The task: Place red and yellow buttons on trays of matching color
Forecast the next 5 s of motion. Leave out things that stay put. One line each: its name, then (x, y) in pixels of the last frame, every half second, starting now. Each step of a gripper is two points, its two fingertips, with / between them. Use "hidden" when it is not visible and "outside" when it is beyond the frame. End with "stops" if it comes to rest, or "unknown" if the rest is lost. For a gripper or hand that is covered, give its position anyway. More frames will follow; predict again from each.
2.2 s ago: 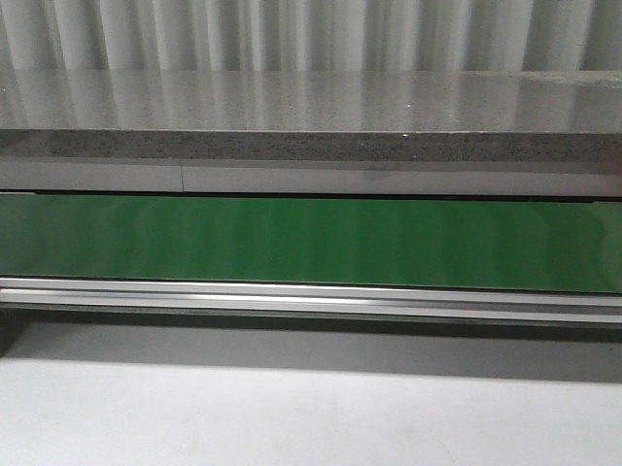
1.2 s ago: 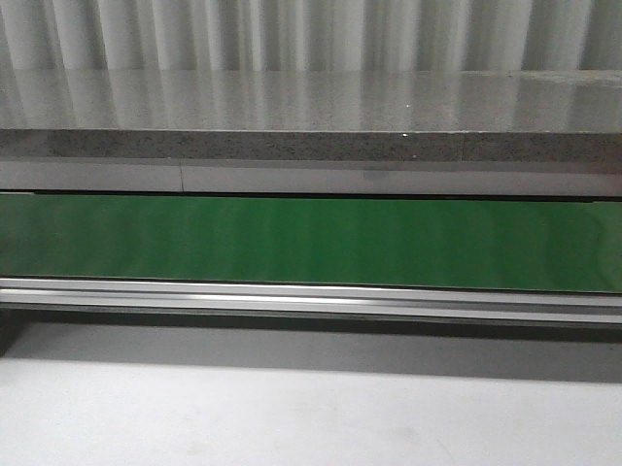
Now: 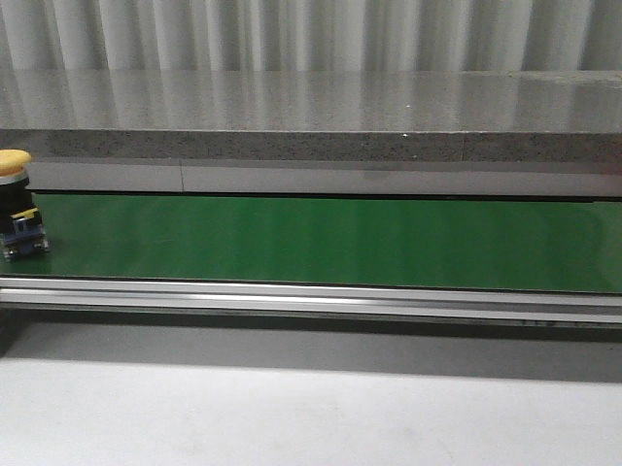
yellow push button: (16, 205) (62, 205) (108, 206) (157, 207) (207, 208) (257, 209) (309, 210) (361, 211) (414, 212) (469, 213) (524, 214)
red push button: hidden hidden hidden hidden hidden hidden hidden hidden hidden (70, 204) (119, 205)
robot's right gripper: outside outside outside outside outside outside outside outside outside outside (598, 131)/outside

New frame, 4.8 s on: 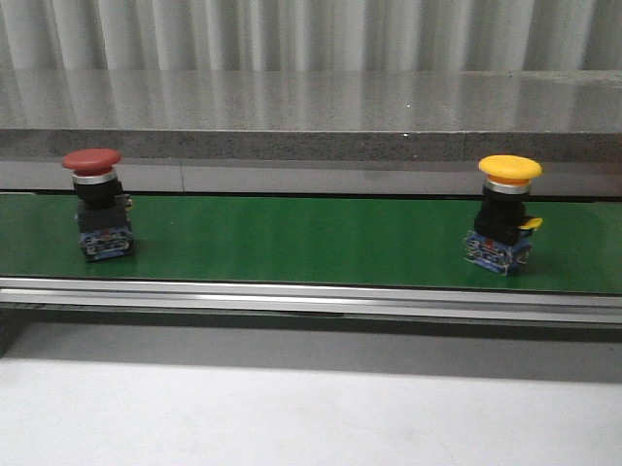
yellow push button: (502, 214) (557, 216) (605, 167) hidden hidden hidden hidden hidden hidden hidden hidden
red push button: (100, 205) (147, 206) (195, 207) (245, 208) (295, 209) (346, 210) (399, 211) (455, 212) (513, 214) (557, 202) (601, 191)
robot's right gripper: outside (548, 173)/(611, 172) (596, 129)/outside outside outside outside outside outside outside (571, 189)/outside (575, 187)/(613, 188)

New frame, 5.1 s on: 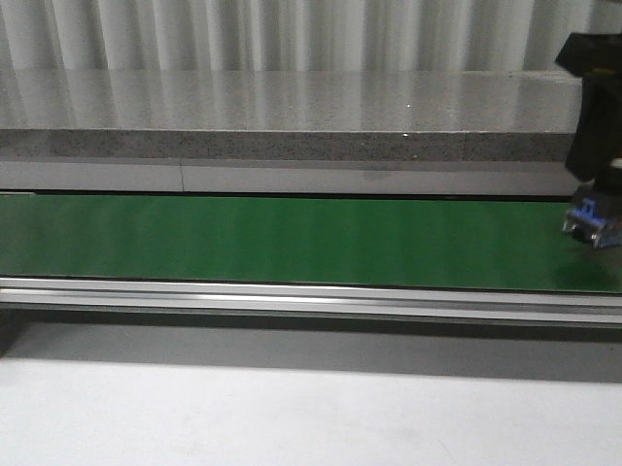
robot's right gripper: (586, 169)/outside outside outside outside outside outside outside outside outside stops

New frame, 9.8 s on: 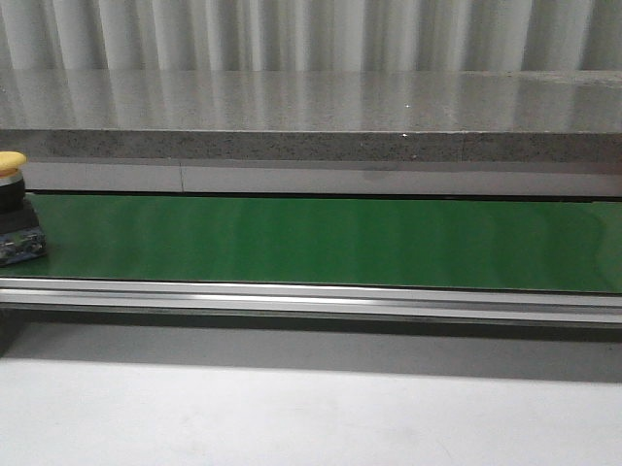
yellow push button: (10, 210) (54, 210) (104, 211) (156, 211) (211, 212) (260, 214) (312, 214) (364, 215) (418, 217) (474, 217) (506, 202)
red push button: hidden hidden hidden hidden hidden hidden (2, 202) (37, 202) (85, 202) (133, 203) (183, 204)
robot's right gripper: outside outside outside outside outside outside outside outside outside (511, 157)/(584, 163) (499, 187)/(534, 187)

